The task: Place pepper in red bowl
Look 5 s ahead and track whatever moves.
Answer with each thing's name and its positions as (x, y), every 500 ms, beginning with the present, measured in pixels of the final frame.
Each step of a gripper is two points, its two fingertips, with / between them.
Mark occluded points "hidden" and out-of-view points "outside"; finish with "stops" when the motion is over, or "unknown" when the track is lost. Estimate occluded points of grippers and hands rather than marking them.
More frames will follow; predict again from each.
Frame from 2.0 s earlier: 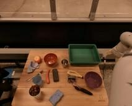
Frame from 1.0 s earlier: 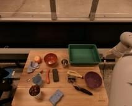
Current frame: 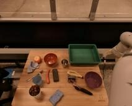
robot's right gripper: (106, 55)/(118, 65) (103, 55)/(115, 64) (93, 53)/(105, 61) (80, 50)/(93, 57) (65, 57)/(79, 61) (64, 59)/(78, 61) (60, 60)/(74, 62) (48, 64)/(62, 63) (41, 70)/(55, 68) (37, 74)/(51, 70) (36, 72)/(50, 68)

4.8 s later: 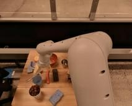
red chili pepper: (48, 77) (48, 77) (48, 77) (48, 77) (48, 77) (48, 77) (47, 75) (47, 73) (47, 70) (47, 66) (48, 61)
robot's right gripper: (36, 73)/(50, 70) (37, 70)/(51, 67) (39, 72)/(52, 70) (37, 74)/(50, 72) (39, 75)/(52, 73) (44, 75)/(51, 74) (47, 75)/(48, 74) (47, 71)/(48, 71) (46, 66)/(47, 66) (49, 61)/(50, 61) (50, 56)/(50, 56)

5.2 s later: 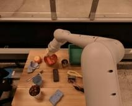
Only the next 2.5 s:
robot's right gripper: (49, 55)/(50, 55) (48, 53)/(49, 53) (49, 53)/(49, 53) (48, 53)/(49, 53) (48, 53)/(49, 53) (46, 53)/(51, 53)

